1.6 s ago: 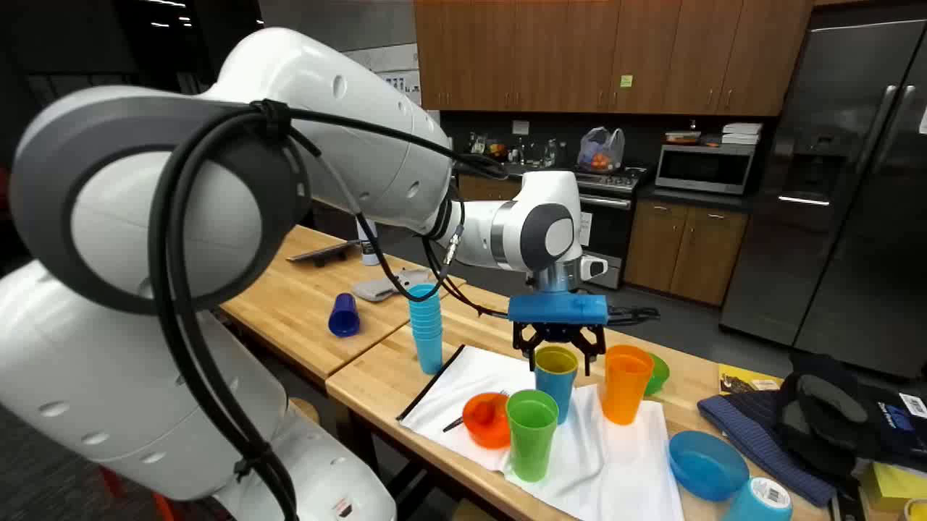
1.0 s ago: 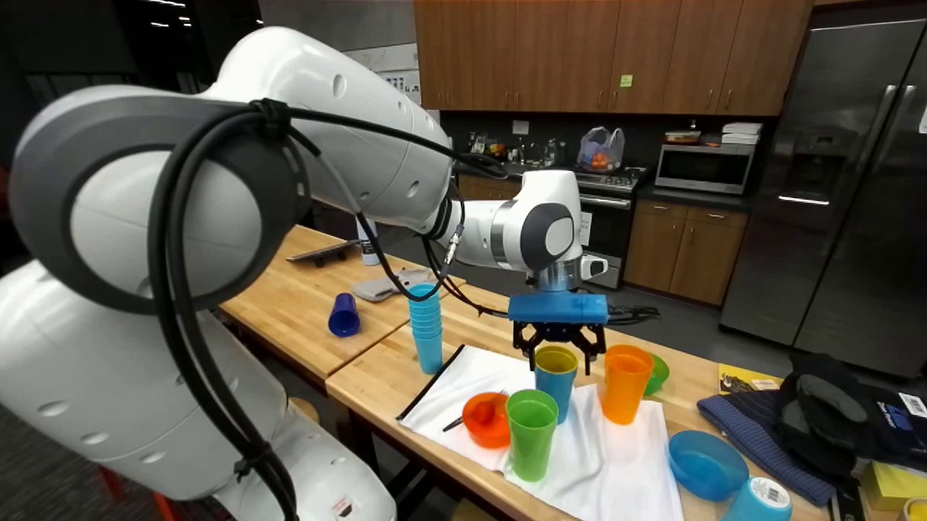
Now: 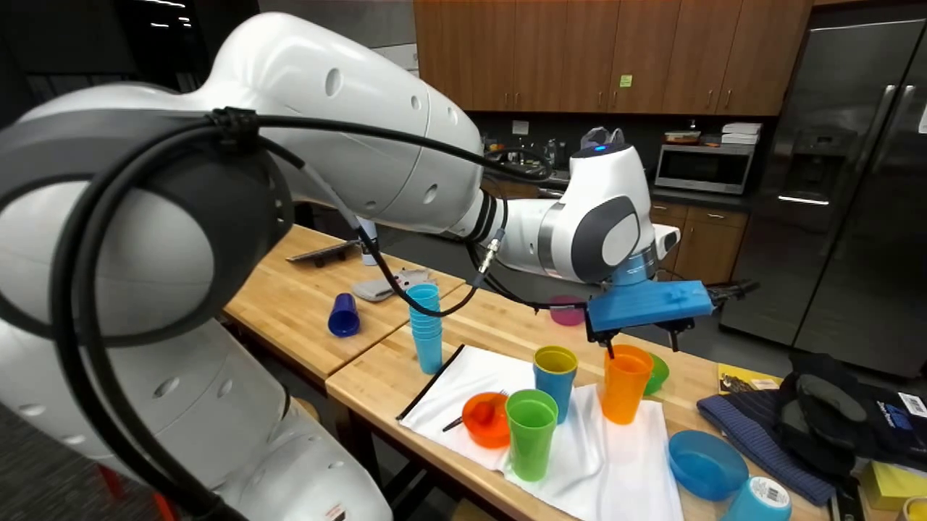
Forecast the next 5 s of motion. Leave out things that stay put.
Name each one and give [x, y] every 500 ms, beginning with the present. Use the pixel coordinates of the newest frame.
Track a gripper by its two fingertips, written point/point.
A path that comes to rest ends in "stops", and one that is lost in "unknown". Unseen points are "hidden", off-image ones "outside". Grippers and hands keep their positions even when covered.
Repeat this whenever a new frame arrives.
gripper: [673, 349]/[616, 356] [646, 330]/[594, 332] [595, 307]/[551, 310] [550, 330]/[510, 327] [557, 337]/[517, 329] [564, 329]/[520, 326] [559, 337]/[515, 335] [552, 347]/[510, 344] [547, 355]/[508, 354] [550, 368]/[510, 366] [553, 384]/[526, 382]

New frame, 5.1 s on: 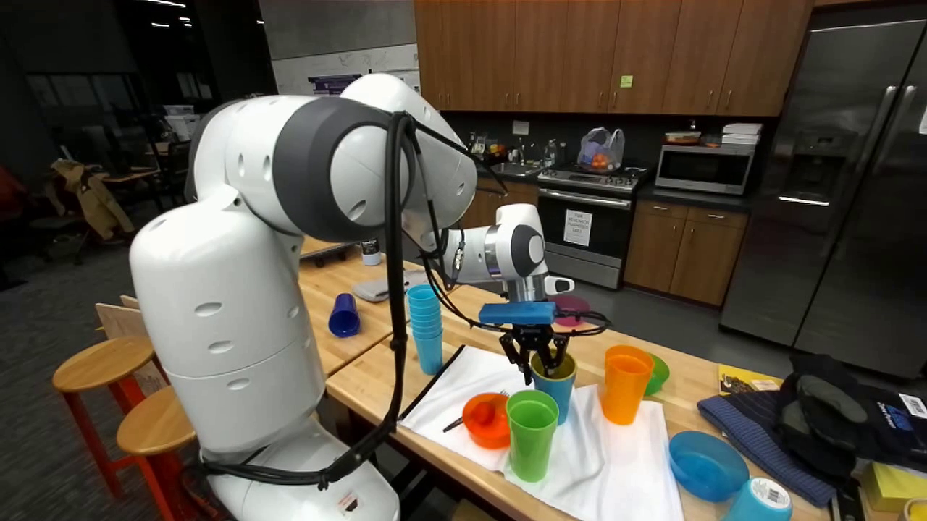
blue cup with yellow cup nested inside: [553, 386] [563, 399] [555, 371] [545, 341] [532, 340] [519, 341] [505, 343] [514, 344] [522, 344] stops
gripper: [550, 385]/[530, 384] [546, 386]/[542, 385] [545, 365]/[541, 364] [531, 330]/[527, 329] [515, 323]/[512, 322] [492, 323]/[489, 322] [492, 333]/[489, 332] [492, 340]/[488, 340] [506, 338]/[503, 338] [512, 335]/[509, 335] [513, 336]/[510, 336]

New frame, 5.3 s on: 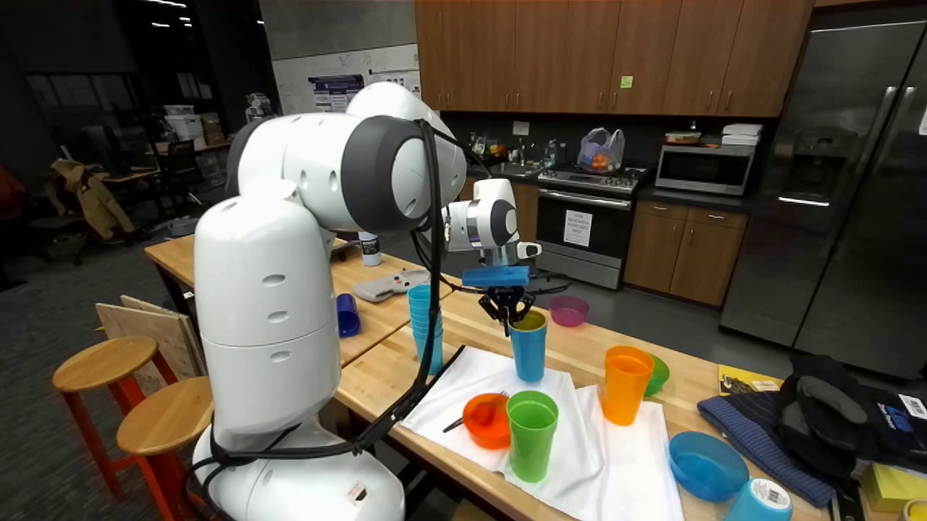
gripper: [514, 335]/[510, 335] [513, 339]/[510, 339] [512, 343]/[508, 342] [516, 344]/[503, 344] [526, 341]/[504, 342] [547, 324]/[511, 330] [557, 315]/[519, 320] [575, 355]/[534, 348] [569, 361]/[531, 351] [539, 377]/[516, 363] [527, 382]/[512, 367]

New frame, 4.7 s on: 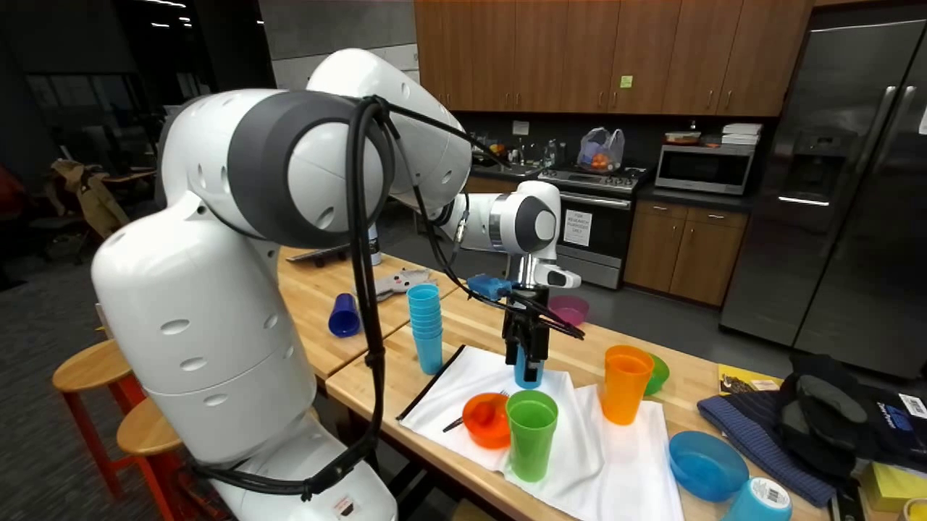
green plastic cup: [532, 434] [532, 434] [532, 434] [548, 440] [557, 437] [556, 438] [555, 439] stops
gripper: [530, 381]/[512, 366] [522, 386]/[509, 371] [517, 401]/[505, 385] [541, 417]/[529, 397] [552, 415]/[539, 391] [552, 414]/[539, 389] [550, 416]/[536, 391] [547, 421]/[533, 393] [548, 423]/[531, 392] [560, 419]/[537, 388] [563, 417]/[537, 387]

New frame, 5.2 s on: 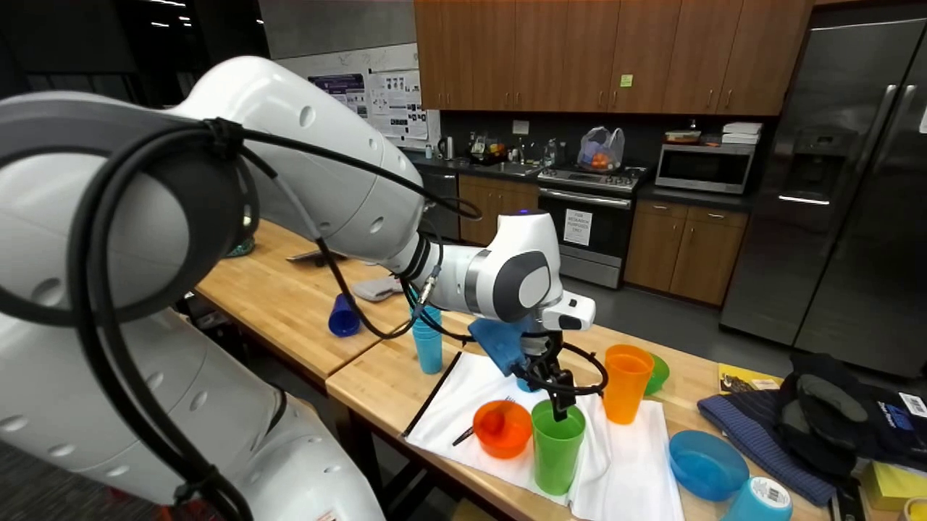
green plastic cup: [556, 446] [556, 446] [553, 442] [549, 438] [557, 424] [564, 410] [571, 398] [580, 349] [583, 286] [572, 259] [541, 264]
gripper: [561, 418]/[537, 391] [552, 418]/[543, 407] [529, 416]/[527, 414] [540, 405]/[538, 404] [556, 371]/[554, 370] [555, 370]/[553, 368] [555, 370]/[553, 368] [563, 338]/[561, 336] [568, 228]/[566, 226] [559, 224]/[557, 222] [532, 244]/[530, 242]

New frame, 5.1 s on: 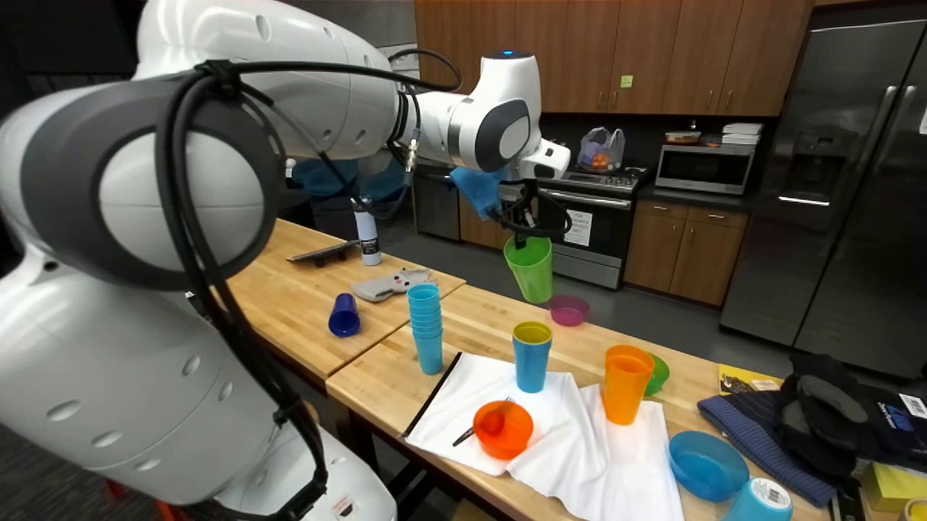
green plastic cup: [530, 269] [517, 287] [521, 293] [526, 299] [530, 304] [531, 307] [529, 308] [529, 317] [532, 331] stops
gripper: [521, 248]/[519, 246] [507, 268]/[505, 266] [511, 279]/[509, 277] [519, 284]/[518, 282] [523, 280]/[521, 279] [524, 284]/[523, 282] [522, 286]/[520, 285] [519, 288]/[518, 286] [524, 290]/[516, 280] [524, 290]/[516, 280] [532, 298]/[518, 280]

